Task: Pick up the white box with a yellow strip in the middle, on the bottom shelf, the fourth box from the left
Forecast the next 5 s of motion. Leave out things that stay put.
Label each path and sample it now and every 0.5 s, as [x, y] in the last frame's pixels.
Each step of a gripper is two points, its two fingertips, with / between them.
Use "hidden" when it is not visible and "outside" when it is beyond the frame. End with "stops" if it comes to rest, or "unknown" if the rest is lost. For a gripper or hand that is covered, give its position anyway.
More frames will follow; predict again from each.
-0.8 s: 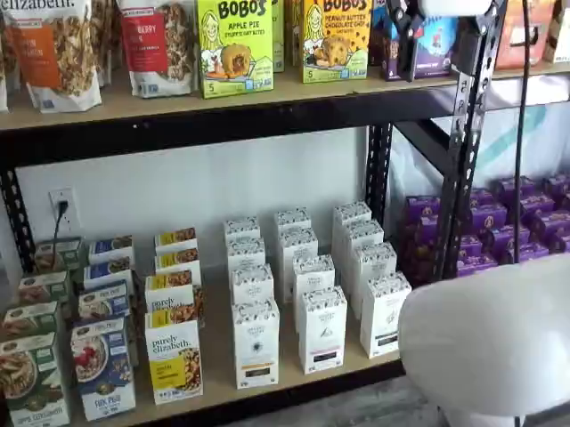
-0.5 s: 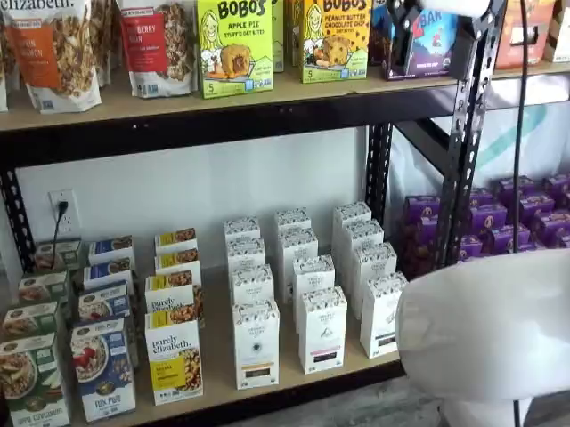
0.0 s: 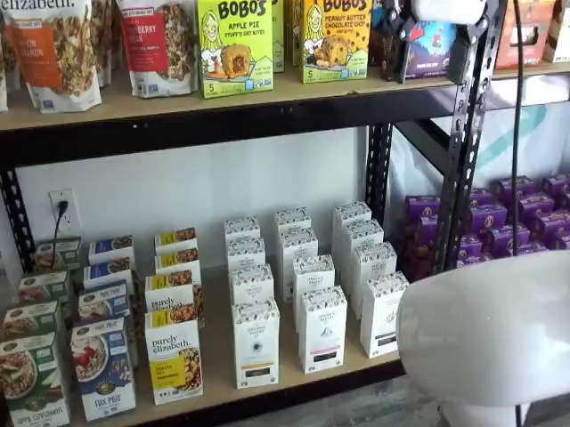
gripper: [398, 74]/[453, 77] [388, 101]/[440, 96] [363, 138]/[413, 131] [332, 175]/[380, 170] [310, 201]/[356, 194] [293, 222]/[338, 216] [282, 237]/[324, 231] [267, 254]/[307, 249] [260, 269]/[299, 264] [262, 274]/[299, 269] [267, 280]/[303, 275]

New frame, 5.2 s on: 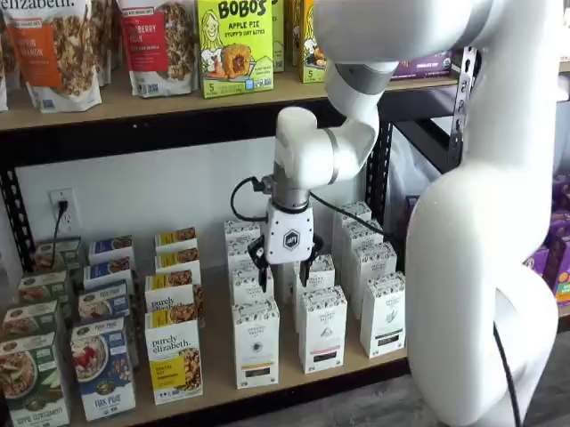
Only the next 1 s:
gripper: [266, 284]/[302, 278] [264, 289]/[298, 282] [260, 295]/[294, 288]

